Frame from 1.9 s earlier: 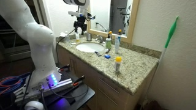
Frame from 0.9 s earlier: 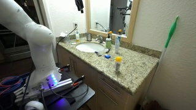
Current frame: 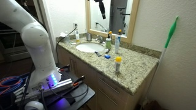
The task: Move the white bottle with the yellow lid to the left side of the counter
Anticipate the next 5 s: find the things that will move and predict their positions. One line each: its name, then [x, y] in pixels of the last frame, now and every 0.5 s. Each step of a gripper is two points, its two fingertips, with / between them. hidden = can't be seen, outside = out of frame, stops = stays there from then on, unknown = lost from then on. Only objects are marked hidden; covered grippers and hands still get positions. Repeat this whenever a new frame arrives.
gripper: [105, 18]/[104, 16] [109, 21]/[108, 19] [113, 35]/[113, 33] [112, 38]/[111, 36] [113, 50]/[111, 45] [116, 53]/[112, 48] [119, 60]/[114, 55] [118, 62]/[114, 56] [116, 62]/[114, 59] [117, 63]/[115, 58] [120, 64]/[117, 59]

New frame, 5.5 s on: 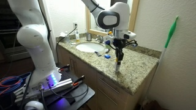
white bottle with yellow lid: [118, 64] [118, 53] [109, 32] [98, 30] [86, 28] [77, 26] [72, 26] [68, 25] [68, 26] [71, 28] [75, 31]
gripper: [119, 64]/[118, 61] [119, 52]/[118, 50] [110, 31]/[109, 29] [93, 28]/[91, 27] [91, 29]/[90, 28] [77, 24]/[76, 24] [75, 24]/[73, 24] [67, 24]/[65, 23] [68, 24]/[66, 24] [73, 27]/[71, 26] [76, 29]/[74, 29]

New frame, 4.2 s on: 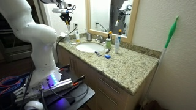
white bottle with yellow lid: [68, 26] [72, 29] [76, 32] [76, 32] [76, 32] [76, 32] [76, 33] [77, 34] [77, 34] [77, 36] [77, 37]
gripper: [69, 24]/[67, 24] [73, 28]/[71, 28] [77, 30]/[75, 30] [77, 31]/[75, 31] [77, 30]/[75, 30] [76, 30]/[75, 30] [76, 30]/[75, 30] [78, 31]/[76, 31] [78, 32]/[76, 32] [78, 35]/[76, 35] [78, 36]/[77, 36]

